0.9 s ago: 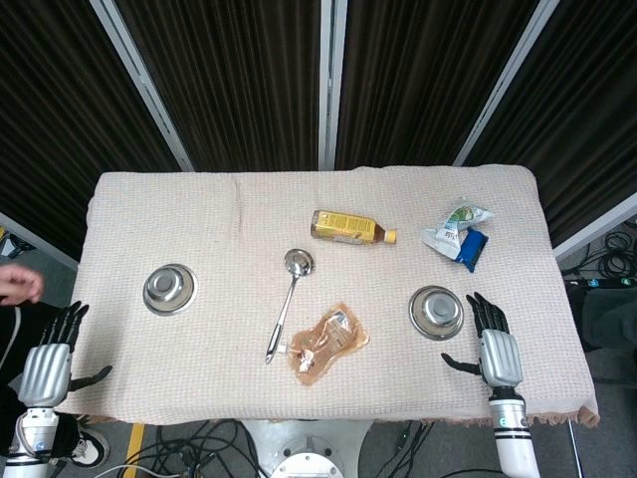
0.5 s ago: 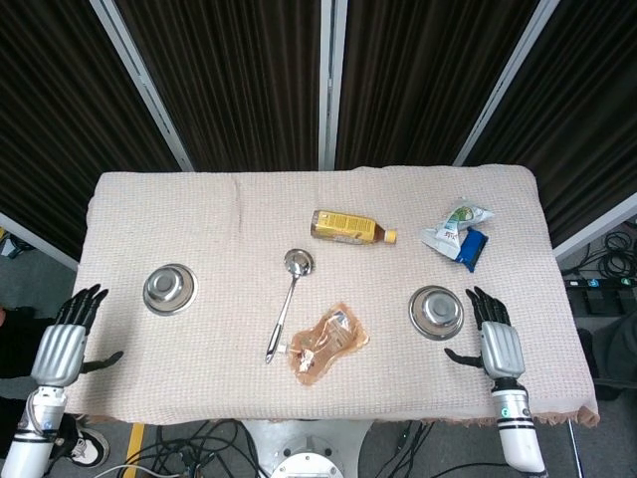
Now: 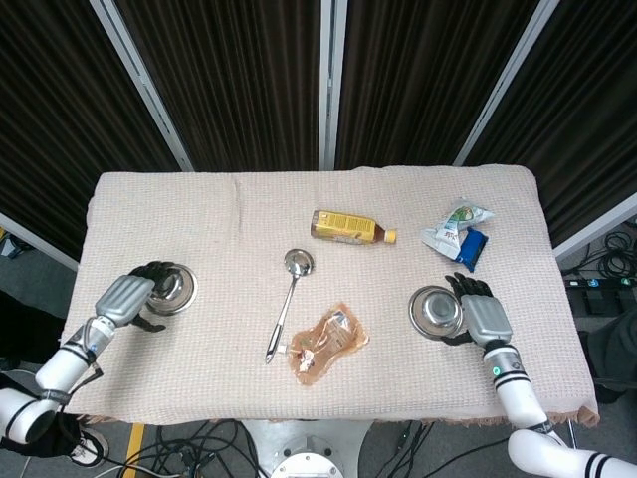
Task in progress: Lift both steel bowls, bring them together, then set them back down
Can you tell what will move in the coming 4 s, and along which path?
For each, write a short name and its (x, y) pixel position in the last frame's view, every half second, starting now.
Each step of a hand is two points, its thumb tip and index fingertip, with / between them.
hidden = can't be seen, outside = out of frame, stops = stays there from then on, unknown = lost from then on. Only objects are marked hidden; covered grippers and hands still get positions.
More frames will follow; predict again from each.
steel bowl: (170, 290) (172, 292) (174, 294) (185, 261) (225, 262) (249, 266) (255, 261) (188, 262) (156, 295)
steel bowl: (436, 312) (436, 312) (435, 311) (421, 277) (335, 267) (271, 261) (275, 254) (323, 261) (416, 295)
left robot hand: (164, 328)/(176, 270) (172, 319)/(184, 267) (175, 315)/(186, 272) (197, 288)/(190, 234) (236, 293)/(228, 231) (258, 297)/(250, 233) (263, 296)/(255, 230) (201, 292)/(192, 235) (155, 318)/(164, 271)
right robot hand: (441, 339)/(446, 277) (428, 336)/(429, 278) (420, 329)/(424, 285) (406, 297)/(418, 253) (335, 281)/(337, 240) (274, 270)/(264, 235) (279, 262)/(264, 225) (322, 276)/(317, 233) (402, 318)/(409, 271)

